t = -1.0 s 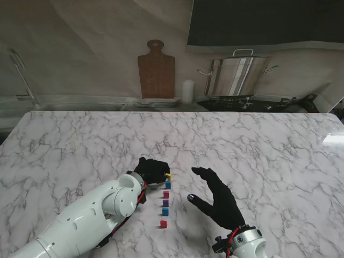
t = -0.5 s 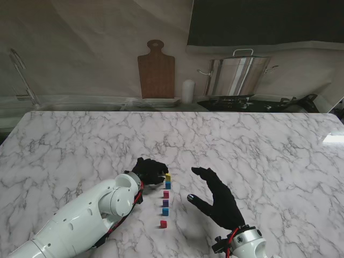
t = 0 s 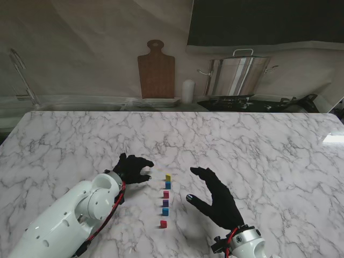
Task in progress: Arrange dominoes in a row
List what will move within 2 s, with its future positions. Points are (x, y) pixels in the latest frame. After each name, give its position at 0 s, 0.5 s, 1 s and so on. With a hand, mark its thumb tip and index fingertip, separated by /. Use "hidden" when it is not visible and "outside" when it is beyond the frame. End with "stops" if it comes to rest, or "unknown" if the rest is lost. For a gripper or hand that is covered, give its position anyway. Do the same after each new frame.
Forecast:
left hand: (150, 178)/(153, 165) (140, 177)/(134, 157) (142, 193)/(135, 164) (141, 197)/(133, 171) (140, 200)/(132, 174)

